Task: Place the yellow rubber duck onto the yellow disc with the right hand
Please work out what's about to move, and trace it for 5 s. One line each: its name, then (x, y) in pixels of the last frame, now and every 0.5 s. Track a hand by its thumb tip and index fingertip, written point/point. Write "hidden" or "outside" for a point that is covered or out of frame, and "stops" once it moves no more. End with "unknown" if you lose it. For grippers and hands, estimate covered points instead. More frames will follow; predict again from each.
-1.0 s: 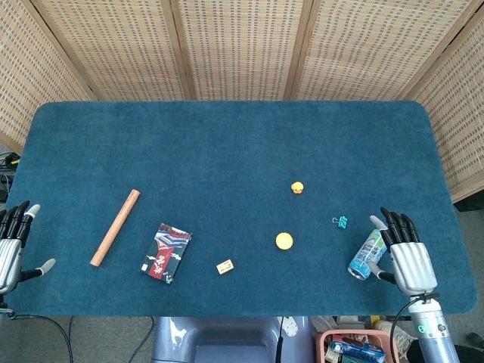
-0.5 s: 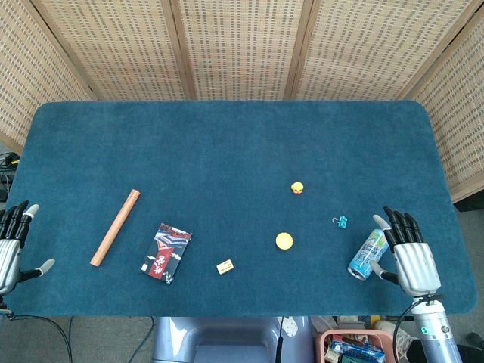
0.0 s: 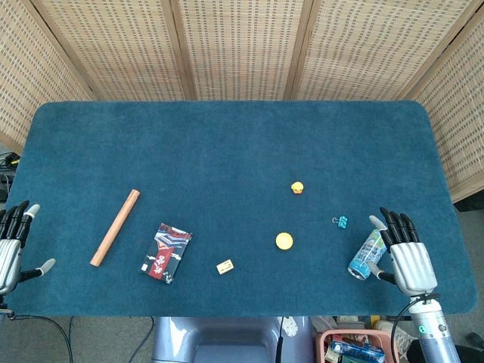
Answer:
yellow rubber duck: (297, 188) (297, 188) (297, 188) (297, 188) (297, 188) (297, 188) (297, 188) (297, 190) (294, 189) (290, 209) (287, 230)
left robot hand: (54, 260)/(39, 206) (51, 258)/(35, 203) (51, 256)/(34, 202) (52, 254)/(37, 200) (54, 253)/(39, 200) (55, 254)/(40, 201) (55, 254)/(41, 201) (55, 253)/(41, 200) (56, 254)/(42, 201) (59, 257)/(47, 203) (62, 259)/(51, 205)
right robot hand: (368, 262)/(371, 217) (356, 240)/(357, 194) (328, 202)/(324, 171) (304, 194)/(300, 172) (296, 197)/(293, 178) (298, 197)/(294, 179) (299, 197)/(296, 181) (296, 198)/(295, 184) (293, 197)/(292, 183) (291, 217)/(288, 203) (288, 238)/(283, 223)

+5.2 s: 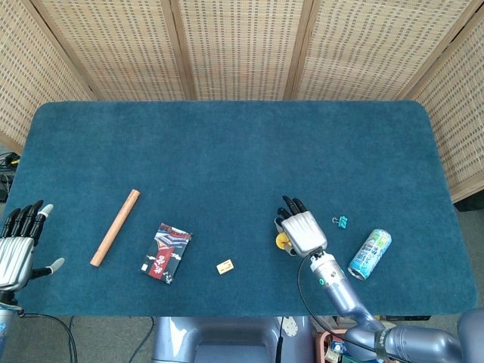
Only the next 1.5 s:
right robot hand: (287, 247)/(281, 231) (285, 247)/(279, 232) (284, 249)/(276, 230) (293, 241)/(282, 215)

